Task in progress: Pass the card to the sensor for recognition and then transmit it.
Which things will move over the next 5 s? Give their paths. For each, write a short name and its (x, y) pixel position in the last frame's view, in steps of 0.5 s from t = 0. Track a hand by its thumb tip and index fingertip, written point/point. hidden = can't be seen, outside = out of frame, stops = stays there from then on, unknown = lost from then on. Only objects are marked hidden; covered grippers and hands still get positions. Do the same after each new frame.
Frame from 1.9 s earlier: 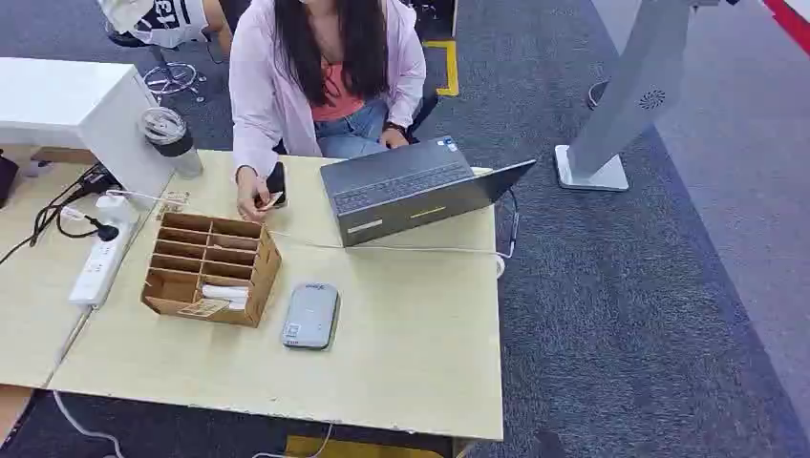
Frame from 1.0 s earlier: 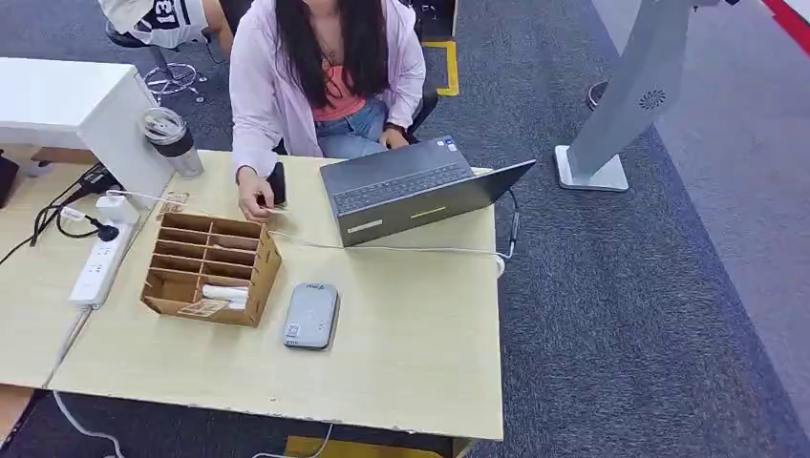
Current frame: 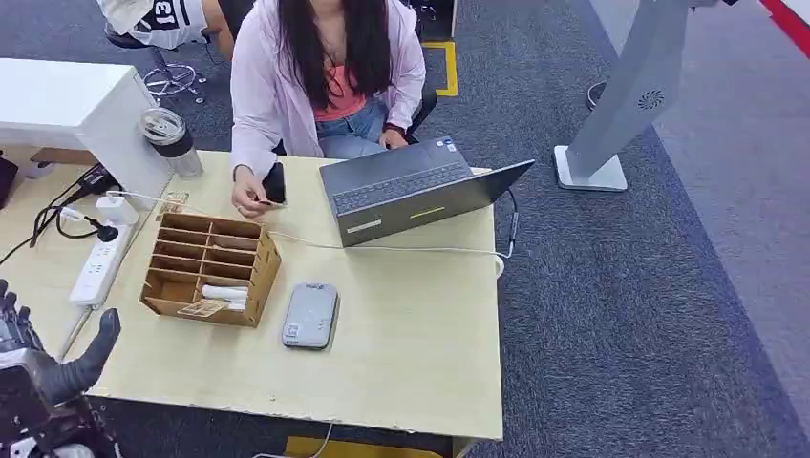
gold printed card: (262, 201) (202, 181) (142, 161) (84, 143) (56, 117) (52, 104) (59, 97) (106, 116) (253, 186) (286, 216) (294, 235)
grey tumbler with black band: (172, 142) (172, 142) (172, 142) (172, 142) (172, 142) (172, 142) (172, 142) (172, 142) (185, 137) (1, 172) (1, 200)
robot hand: (111, 312)/(25, 310) (104, 260)/(26, 221) (96, 207)/(27, 132) (75, 161)/(19, 57) (61, 126)/(8, 34) (50, 105)/(31, 61) (50, 100)/(46, 83) (100, 119)/(97, 105) (247, 187)/(246, 176) (280, 220)/(278, 206) (288, 239)/(288, 224)
human hand on the left: (265, 199)/(267, 207) (210, 176)/(212, 187) (156, 154)/(157, 167) (110, 126)/(108, 140) (72, 107)/(80, 118) (66, 97)/(67, 109) (91, 94)/(76, 116) (194, 118)/(152, 139) (195, 109)/(178, 139) (5, 134)/(0, 142) outside

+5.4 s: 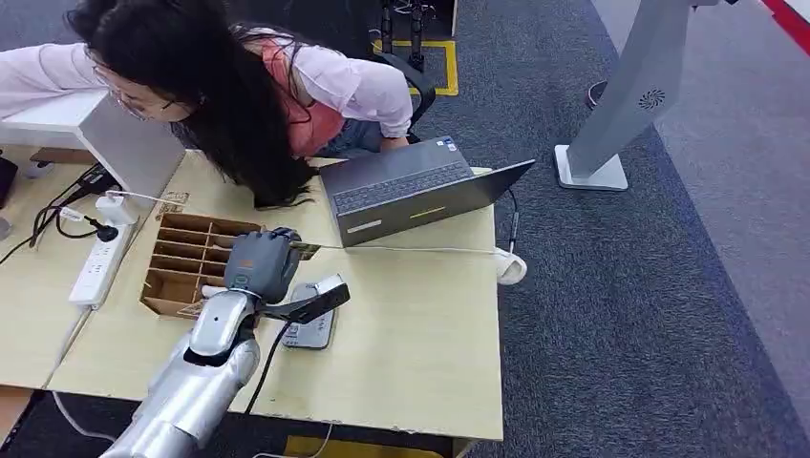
gold printed card: (300, 251) (300, 253) (311, 283) (311, 285) (244, 207) (222, 168) (212, 140) (216, 149) (231, 183) (236, 197) (236, 198)
robot hand: (295, 254)/(296, 238) (296, 257)/(296, 239) (305, 285)/(309, 268) (305, 286)/(309, 269) (238, 210)/(238, 197) (211, 187)/(205, 161) (194, 176)/(182, 136) (206, 206)/(191, 151) (237, 262)/(223, 195) (245, 296)/(232, 224) (238, 315)/(227, 242)
human hand on the left: outside outside outside (123, 115)/(85, 111) (276, 119)/(264, 138) (265, 123)/(261, 144) (214, 126)/(213, 146) (241, 133)/(240, 150) (320, 141)/(316, 156) (361, 145)/(359, 159) (376, 147)/(379, 160)
human hand on the right: (382, 148)/(391, 153) (382, 148)/(391, 153) (382, 148)/(391, 153) (383, 144)/(391, 152) (400, 128)/(409, 136) (402, 130)/(410, 137) (400, 137)/(407, 143) outside outside outside outside

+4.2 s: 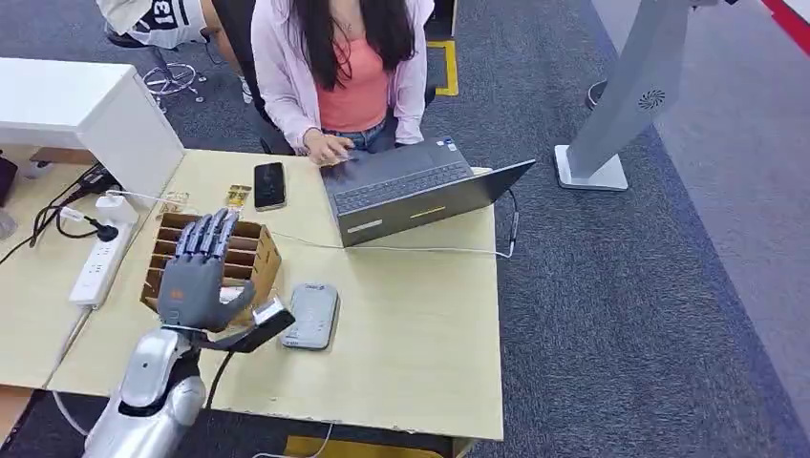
robot hand: (249, 285)/(235, 213) (242, 304)/(230, 231) (235, 323)/(225, 250) (224, 337)/(214, 264) (200, 333)/(177, 263) (187, 331)/(155, 263) (186, 329)/(154, 262) (187, 327)/(156, 260) (190, 327)/(161, 260) (193, 327)/(165, 261) (196, 328)/(170, 262)
human hand on the left: (352, 144)/(347, 158) (367, 146)/(367, 160) (383, 148)/(387, 161) (395, 149)/(404, 162) stops

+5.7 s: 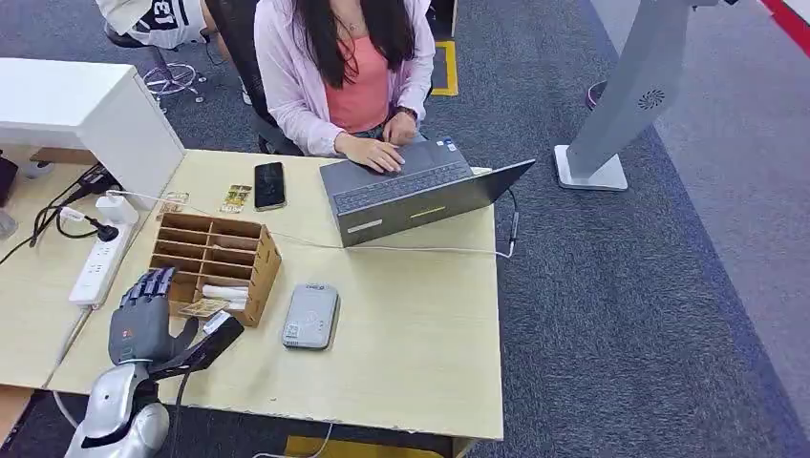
robot hand: (194, 319)/(173, 269) (185, 318)/(185, 301) (179, 312)/(182, 299) (176, 307)/(179, 297) (169, 298)/(172, 288) (165, 293)/(168, 283) (168, 293)/(172, 283) (214, 300)/(197, 244) (221, 316)/(202, 247) (217, 330)/(201, 260) (215, 328)/(198, 258)
human hand on the right: (385, 134)/(392, 143) outside outside outside (383, 3)/(390, 0) outside (356, 15)/(354, 30) (374, 116)/(380, 127) (378, 142)/(386, 150) (378, 142)/(386, 149) outside

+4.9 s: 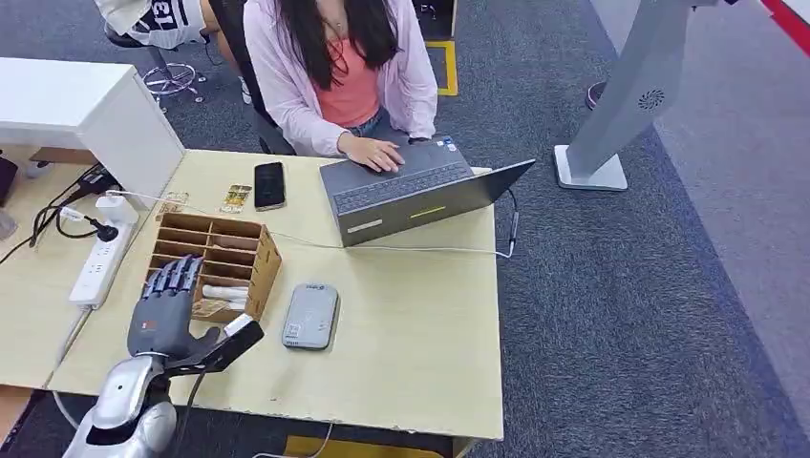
pale printed card: (202, 307) (202, 307) (202, 307) (204, 306) (206, 304) (205, 303) (182, 273) (164, 249) (138, 212) (97, 156) (161, 194)
wooden desk organizer: (210, 268) (210, 268) (210, 268) (210, 268) (206, 274) (199, 284) stops
robot hand: (215, 329)/(199, 258) (213, 326)/(195, 256) (213, 328)/(195, 260) (210, 323)/(198, 273) (202, 311)/(203, 293) (196, 303)/(196, 290) (168, 272)/(165, 260) (150, 248)/(148, 235) (126, 210)/(126, 197) (89, 154)/(89, 140) (101, 183)/(68, 121)
human hand on the left: (396, 148)/(404, 163) (397, 148)/(405, 163) (397, 148)/(405, 163) (397, 148)/(405, 163) (397, 148)/(405, 163) (397, 148)/(404, 163) (351, 134)/(346, 153) (229, 162)/(226, 185) (152, 173)/(149, 193) (125, 151)/(111, 164) (169, 186)/(156, 207)

